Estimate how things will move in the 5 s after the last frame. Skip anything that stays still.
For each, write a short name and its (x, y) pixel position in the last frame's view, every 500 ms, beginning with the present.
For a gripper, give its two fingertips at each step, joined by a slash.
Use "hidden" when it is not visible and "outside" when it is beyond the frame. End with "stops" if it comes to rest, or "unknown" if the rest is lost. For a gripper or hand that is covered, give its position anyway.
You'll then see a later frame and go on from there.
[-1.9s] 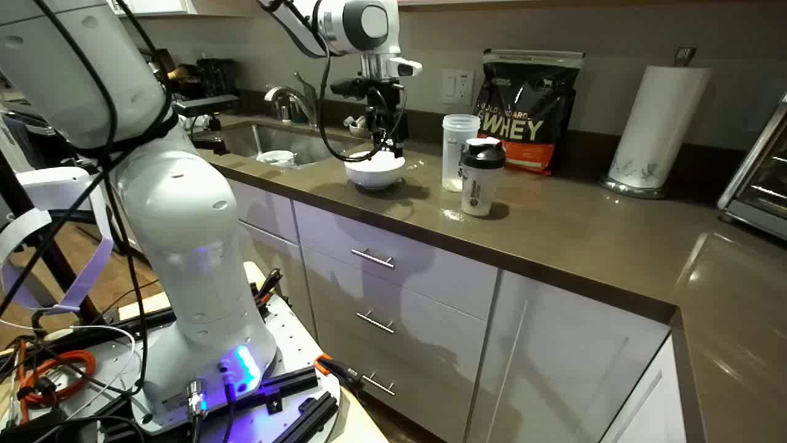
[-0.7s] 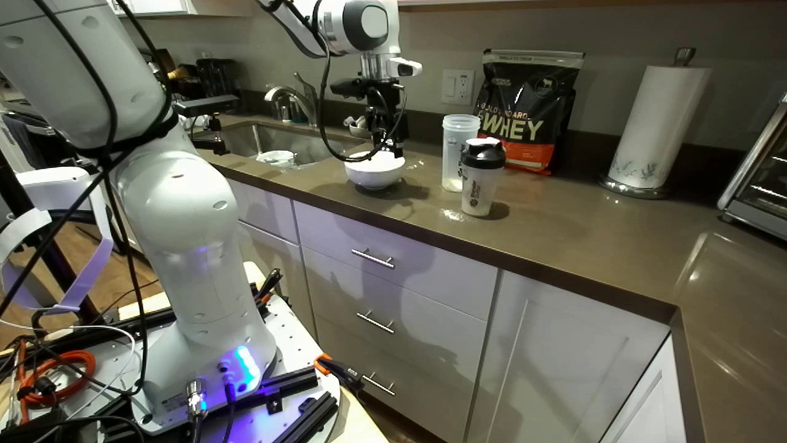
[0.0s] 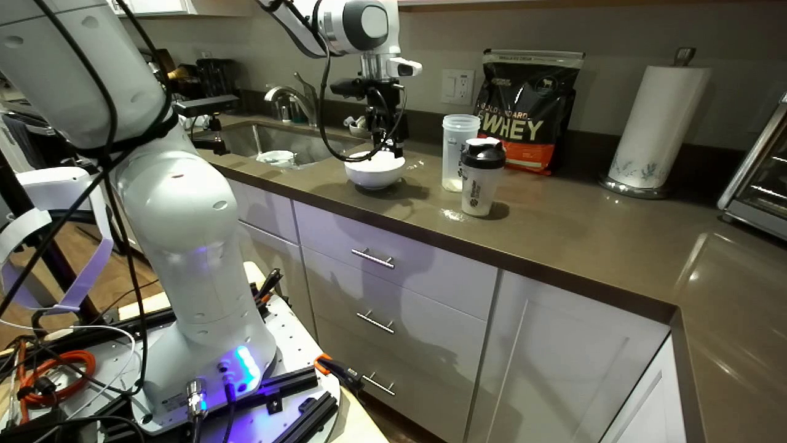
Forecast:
gripper: (398, 157)/(380, 151) (398, 157)/(380, 151) (398, 157)/(380, 151) (396, 156)/(377, 149) (394, 154)/(375, 148) (393, 145)/(373, 139) (385, 139)/(364, 133) (387, 145)/(363, 144) (389, 138)/(364, 142) (394, 133)/(370, 140) (397, 128)/(374, 136)

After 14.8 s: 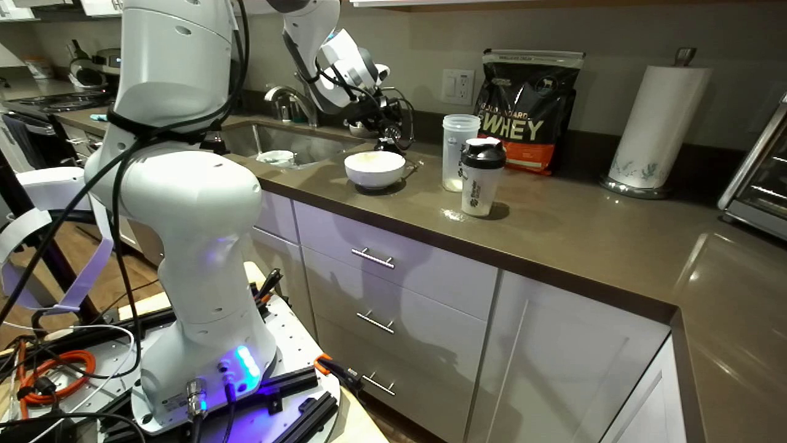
wire whisk ball: (392, 133) (393, 133) (394, 133) (395, 132) (395, 130) (394, 129) (393, 127) (393, 122) (396, 116) (398, 109) (406, 104)
gripper: (401, 130)/(385, 135) (401, 130)/(386, 135) (398, 131)/(388, 135) (399, 130)/(387, 133) (399, 129)/(390, 132) (399, 130)/(388, 133) (397, 127)/(387, 130) (399, 121)/(387, 124) (402, 114)/(390, 118) (406, 107)/(393, 111) (413, 101)/(400, 106)

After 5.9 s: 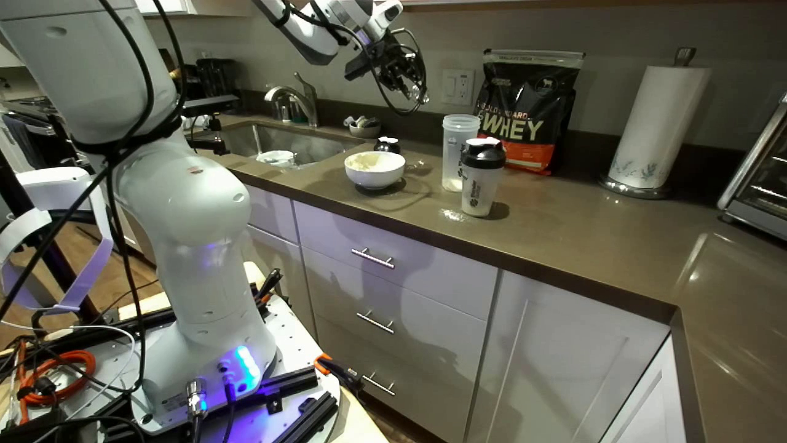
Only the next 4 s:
wire whisk ball: (419, 95) (422, 92) (425, 90) (434, 91) (442, 92) (451, 97) (455, 152) (454, 178) (454, 178)
gripper: (425, 91)/(412, 96) (427, 88)/(414, 93) (430, 85)/(417, 91) (439, 87)/(426, 92) (450, 91)/(437, 95) (459, 101)/(444, 105) (459, 101)/(437, 105) (437, 100)/(414, 102) (413, 98)/(388, 99)

